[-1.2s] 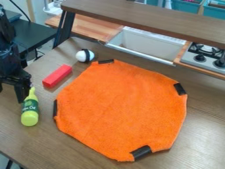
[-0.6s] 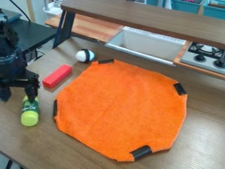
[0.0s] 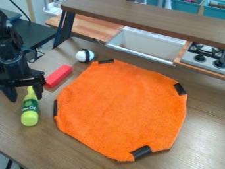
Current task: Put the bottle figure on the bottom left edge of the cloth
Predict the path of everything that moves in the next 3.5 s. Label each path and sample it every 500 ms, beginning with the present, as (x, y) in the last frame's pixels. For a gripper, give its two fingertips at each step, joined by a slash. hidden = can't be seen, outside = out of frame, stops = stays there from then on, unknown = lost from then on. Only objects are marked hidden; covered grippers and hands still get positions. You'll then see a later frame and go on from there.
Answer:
green olive oil bottle: (30, 108) (30, 108) (29, 106) (36, 96) (49, 80) (66, 92) (73, 103) (74, 103)
black robot gripper: (14, 102)/(40, 99) (15, 110)/(40, 107) (18, 112)/(40, 109) (26, 104)/(47, 102) (39, 89)/(59, 87) (57, 101)/(77, 97) (62, 110)/(84, 106) (62, 110)/(87, 105)

